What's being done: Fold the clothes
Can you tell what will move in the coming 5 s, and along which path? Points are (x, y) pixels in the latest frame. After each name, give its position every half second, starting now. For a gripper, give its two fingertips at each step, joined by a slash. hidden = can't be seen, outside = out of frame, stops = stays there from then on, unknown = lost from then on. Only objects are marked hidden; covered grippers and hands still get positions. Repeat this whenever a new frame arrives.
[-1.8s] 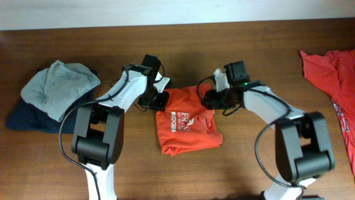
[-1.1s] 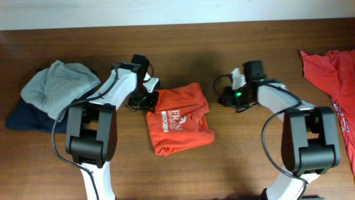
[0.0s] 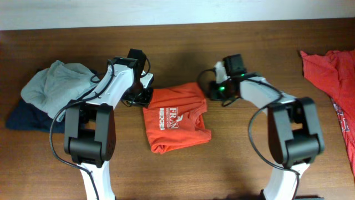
folded red shirt with white logo: (176, 117) (176, 117) (178, 124) (182, 129) (185, 125) (185, 119) (183, 120) (184, 124) (188, 127) (191, 127) (189, 124)
robot's left gripper: (141, 105)/(146, 106) (139, 82)/(149, 85) (152, 97)/(153, 97) (157, 116)/(158, 116) (167, 119)/(167, 119) (150, 118)/(154, 119) (148, 111)/(155, 112) (152, 112)/(156, 113) (160, 108)/(163, 108) (177, 110)/(181, 112) (172, 108)/(172, 108)
robot's right gripper: (207, 94)/(209, 95) (201, 113)/(208, 112) (199, 131)/(214, 128) (203, 144)/(222, 141) (205, 147)/(210, 147) (222, 136)/(238, 137) (198, 139)/(212, 144) (199, 156)/(200, 156) (211, 160)/(220, 159) (215, 137)/(231, 137) (217, 128)/(217, 128)

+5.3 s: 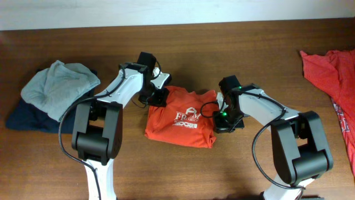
folded red shirt with white logo: (182, 117) (182, 117) (181, 117) (180, 116) (179, 115) (178, 114) (177, 113) (176, 112) (174, 115) (171, 118) (183, 118)
robot's left gripper: (164, 105)/(164, 105) (165, 104)/(165, 104) (160, 102)/(160, 102) (141, 94)/(145, 93) (131, 98)/(137, 97) (139, 133)/(146, 130) (137, 134)/(149, 126) (129, 123)/(140, 119) (138, 115)/(138, 115) (124, 117)/(135, 116) (135, 120)/(148, 119)
robot's right gripper: (218, 131)/(219, 131) (208, 98)/(209, 98) (204, 111)/(204, 111) (203, 111)/(204, 112) (201, 101)/(210, 104) (210, 88)/(225, 91) (211, 90)/(226, 93) (213, 94)/(223, 96) (181, 115)/(183, 115) (185, 133)/(186, 133) (201, 129)/(204, 130)

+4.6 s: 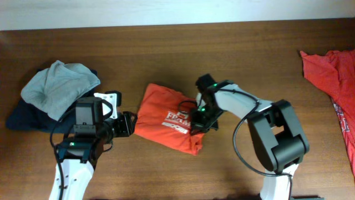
folded red shirt with white logo: (171, 118) (186, 118) (194, 119) (192, 125) (189, 131) (188, 134) (188, 133) (181, 127) (175, 121) (132, 89) (89, 57)
robot's left gripper: (123, 117)/(136, 116) (140, 122)/(152, 122) (146, 123)/(157, 122) (147, 122)/(158, 121) (147, 133)/(158, 129) (154, 136)/(164, 131) (160, 139)/(166, 135) (169, 133)/(169, 133) (158, 117)/(159, 117) (122, 84)/(123, 84) (68, 40)/(69, 39)
robot's right gripper: (190, 133)/(191, 133) (206, 130)/(210, 131) (212, 114)/(218, 115) (190, 115)/(194, 116) (182, 133)/(185, 134) (180, 132)/(184, 133) (179, 131)/(182, 132) (179, 131)/(182, 131) (190, 118)/(194, 119) (203, 102)/(206, 103) (204, 106)/(207, 106)

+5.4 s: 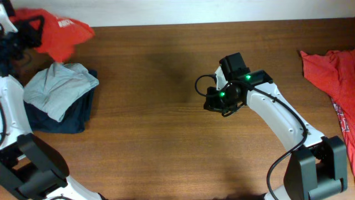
folded red shirt with white logo: (54, 32) (63, 57) (64, 69) (64, 75) (65, 75) (66, 76) (69, 82) (68, 84) (68, 85) stops
robot's left gripper: (41, 18)/(42, 18) (52, 51)/(54, 51) (24, 87)/(39, 77) (26, 96)/(45, 81) (49, 100)/(65, 90) (64, 94)/(64, 94) (64, 105)/(76, 96) (41, 75)/(41, 75) (63, 103)/(63, 103) (33, 76)/(44, 72) (73, 93)/(109, 99)
robot's right gripper: (204, 107)/(208, 107) (206, 108)/(209, 109) (206, 109)/(210, 109) (206, 108)/(210, 109) (207, 109)/(210, 109) (207, 109)/(211, 109) (207, 108)/(211, 108) (207, 107)/(213, 108) (208, 108)/(214, 109) (209, 107)/(215, 108) (242, 85)/(271, 82)

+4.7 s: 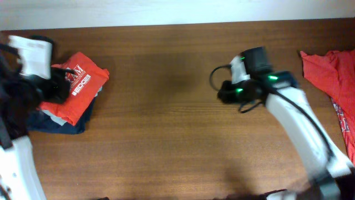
robot's left gripper: (60, 73)/(77, 75) (73, 97)/(109, 102) (74, 94)/(109, 100) (75, 95)/(110, 100) (75, 95)/(110, 100) (75, 95)/(110, 100) (75, 95)/(110, 100) (76, 75)/(112, 83) (101, 120)/(131, 129) (106, 125)/(135, 134) (106, 125)/(135, 134)
robot's right gripper: (219, 95)/(227, 95) (245, 92)/(274, 89) (241, 95)/(270, 94) (255, 91)/(288, 88) (253, 134)/(282, 134) (247, 141)/(274, 142) stops

